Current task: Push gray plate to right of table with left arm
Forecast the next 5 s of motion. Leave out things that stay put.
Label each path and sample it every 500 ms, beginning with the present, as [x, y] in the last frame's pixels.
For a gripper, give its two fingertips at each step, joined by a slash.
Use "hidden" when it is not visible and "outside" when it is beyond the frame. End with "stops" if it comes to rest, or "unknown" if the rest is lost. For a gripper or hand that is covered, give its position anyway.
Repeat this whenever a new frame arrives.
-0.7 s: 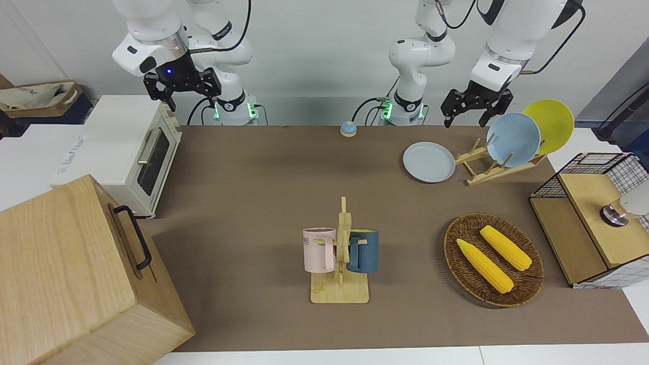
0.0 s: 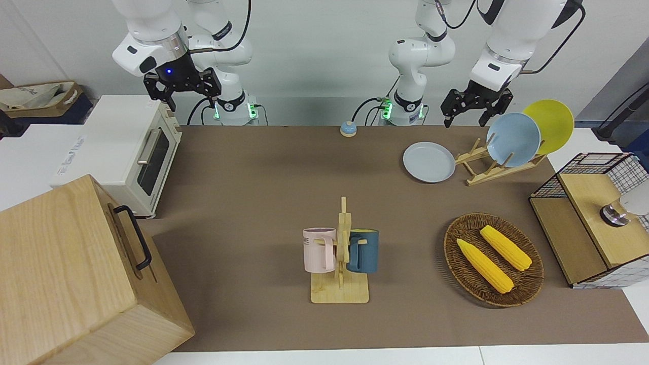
gray plate: [429, 162] [429, 162] [429, 162] [429, 162] [429, 162] [429, 162] [425, 164] [419, 168] [412, 172] [390, 174] [356, 176]
right gripper: [447, 127]/[482, 127] [445, 129]/[479, 129] [443, 131]/[476, 131] [441, 137]/[472, 137] [441, 151]/[469, 153] [441, 166]/[466, 169] [439, 173]/[459, 176] [436, 174]/[449, 176] [432, 175]/[439, 176] [411, 175]/[415, 175] [378, 175]/[382, 174]

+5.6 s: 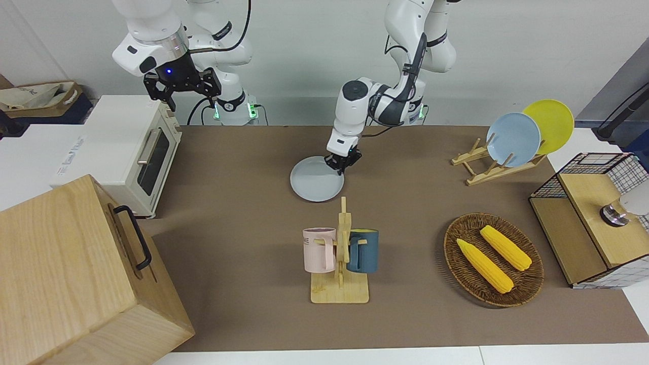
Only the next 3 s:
gray plate: [316, 178] [306, 180] [296, 181] [289, 181] stops
right gripper: [338, 174]/[342, 173] [325, 175]/[334, 173] [312, 176]/[327, 172] [314, 173]/[334, 168] [346, 162]/[371, 158] [378, 151]/[408, 149] [398, 144]/[430, 143]

